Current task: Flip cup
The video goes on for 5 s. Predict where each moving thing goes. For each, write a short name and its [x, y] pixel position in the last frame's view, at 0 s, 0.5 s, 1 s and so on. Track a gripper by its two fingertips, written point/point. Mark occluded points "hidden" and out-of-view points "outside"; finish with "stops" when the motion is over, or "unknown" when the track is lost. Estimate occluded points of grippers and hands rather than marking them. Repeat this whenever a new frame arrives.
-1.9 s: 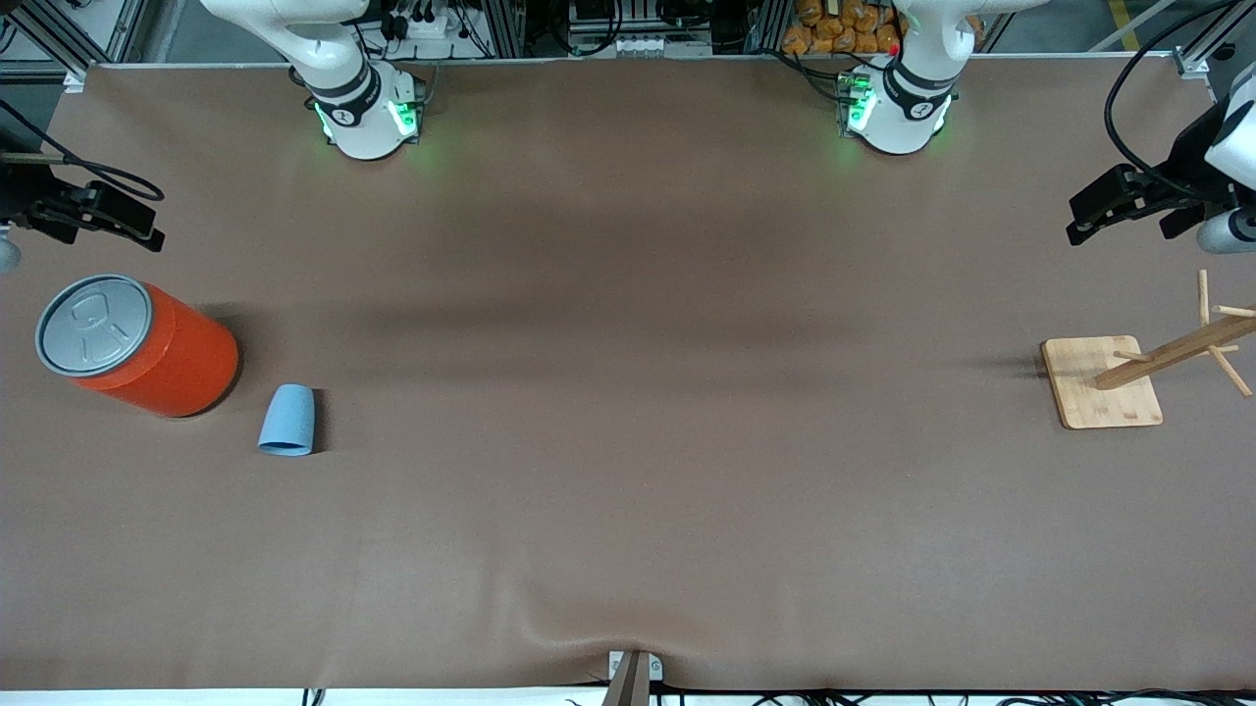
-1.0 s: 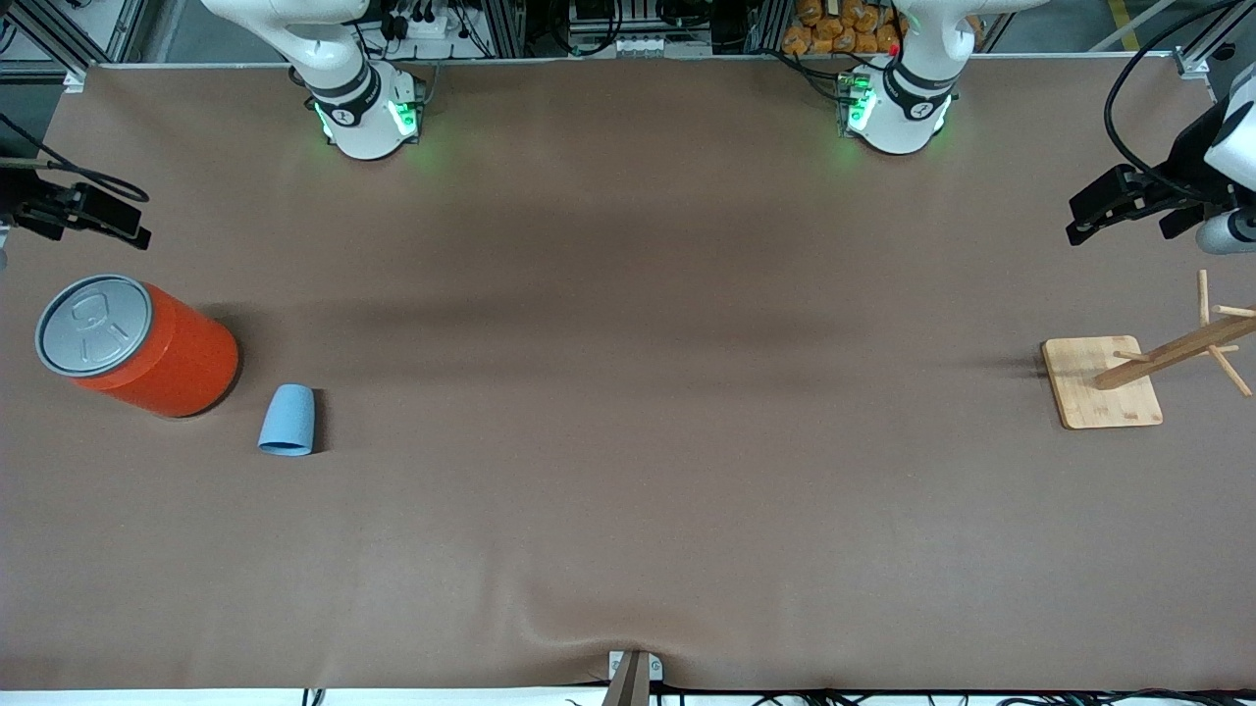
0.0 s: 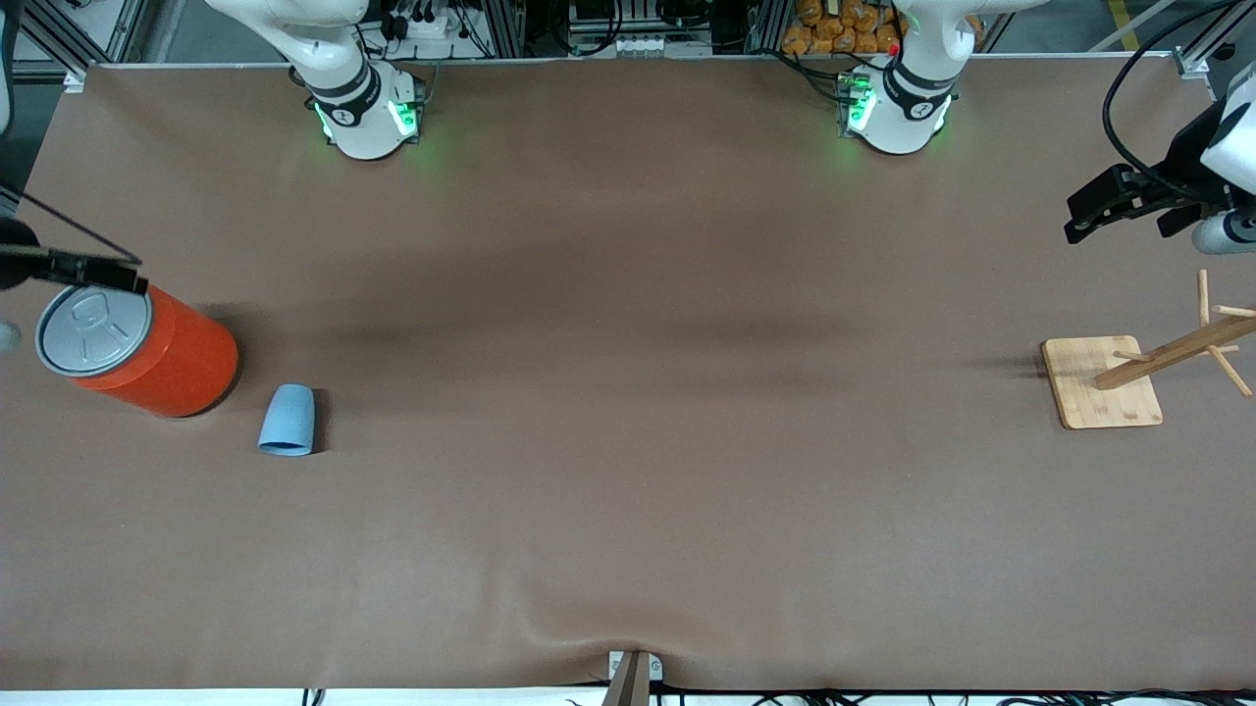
blue cup: [289, 420] [289, 420] [289, 420] [289, 420] [289, 420] [286, 422] [345, 409] [462, 381] [567, 354] [605, 336] [608, 343]
robot's left gripper: [1071, 237]/[1156, 230] [1066, 238]/[1151, 232] [1062, 236]/[1147, 230] [1065, 232]/[1150, 226] [1067, 224]/[1153, 217] [1068, 218]/[1155, 212] [1064, 219]/[1150, 213] [1052, 220]/[1138, 215] [1047, 220]/[1134, 216] [988, 253]/[1058, 254] [893, 285]/[944, 287]
robot's right gripper: [73, 277]/[142, 288] [96, 350]/[158, 362] [154, 401]/[215, 406] [235, 430]/[290, 428] [260, 416]/[312, 411] [260, 419]/[308, 412] [251, 438]/[296, 423] [390, 441]/[420, 404] [572, 366]/[576, 327] [599, 362]/[598, 317] [584, 357]/[587, 306]

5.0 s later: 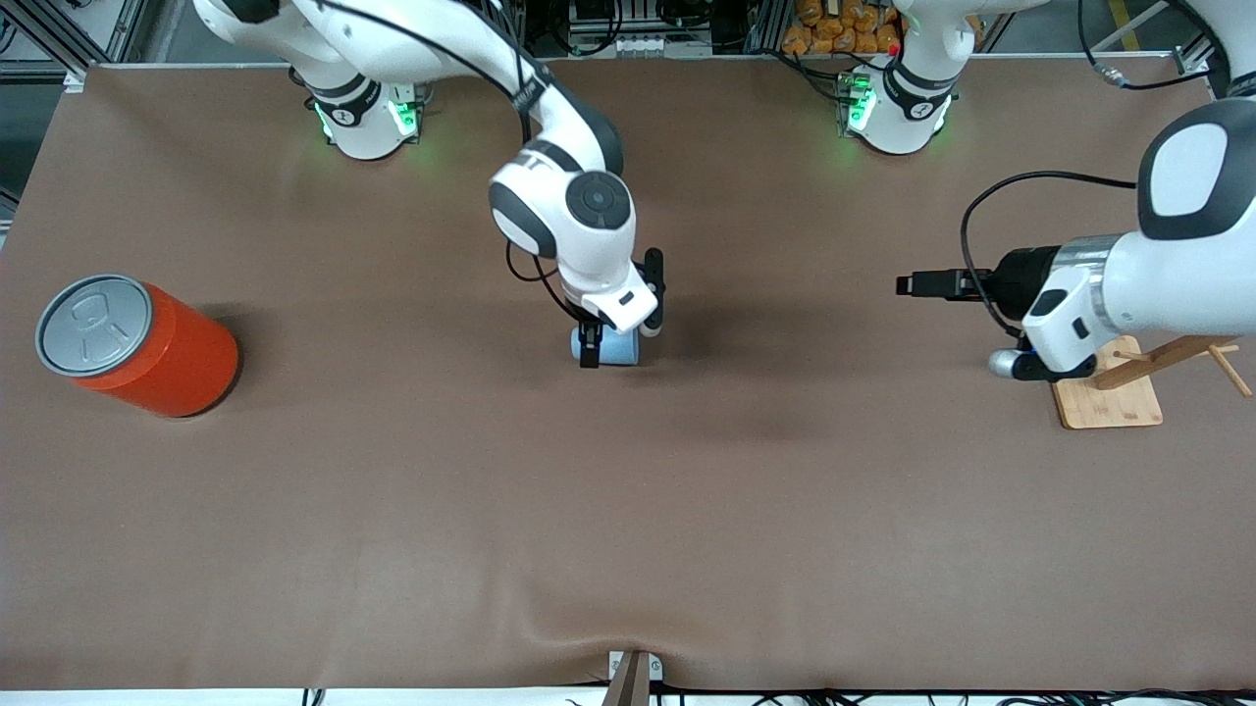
blue cup: [608, 343] [606, 338] [606, 333] [606, 331] [606, 331] [606, 331] [606, 331] [606, 331] [606, 331] [635, 347] [709, 384]
robot's left gripper: [898, 286]/[949, 288] [842, 291]/[887, 292] [769, 302]/[808, 296] [719, 318]/[755, 314] [686, 328]/[712, 327] [652, 319]/[671, 323] [634, 319]/[651, 324] [626, 319]/[642, 324] [613, 325]/[625, 328] [610, 336]/[611, 336] [671, 380]/[672, 380]
robot's right gripper: [587, 359]/[589, 308] [467, 382]/[501, 329] [274, 418]/[343, 387] [84, 371]/[170, 364] [39, 322]/[116, 325] [40, 305]/[112, 312] [99, 266]/[170, 272] [101, 255]/[177, 260] [71, 255]/[154, 254] stops

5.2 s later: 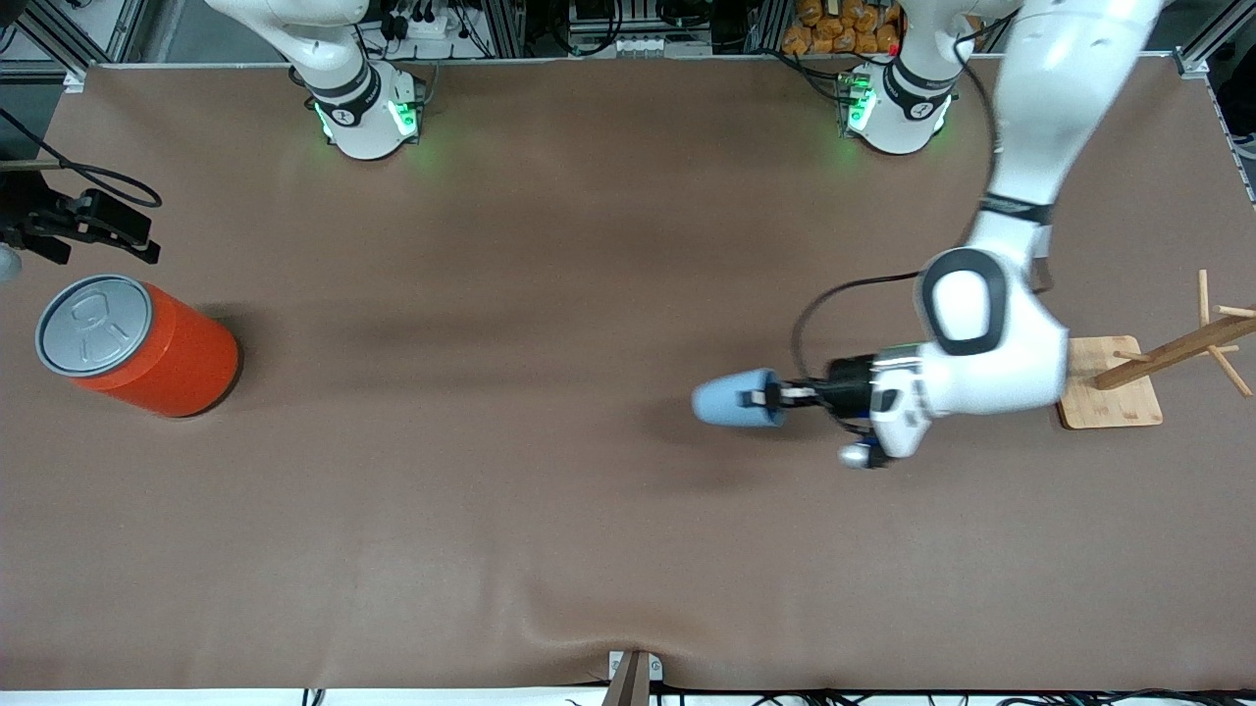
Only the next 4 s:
blue cup: [736, 398] [931, 426] [974, 428] [957, 418] stops
robot's left gripper: [742, 401]/[744, 401] [923, 432]/[926, 432] [967, 437]/[970, 436] [945, 424]/[949, 423] [936, 433]/[970, 424] [1015, 418]/[1082, 407] [1075, 321]/[1158, 314] [1053, 262]/[1136, 259] [1048, 241]/[1133, 239]
robot's right gripper: [72, 256]/[154, 256] [83, 280]/[162, 279] [94, 293]/[171, 293] [91, 295]/[169, 295] [76, 317]/[156, 317] [89, 317]/[168, 316] [99, 298]/[176, 298] [74, 258]/[156, 258] [71, 256]/[153, 256]

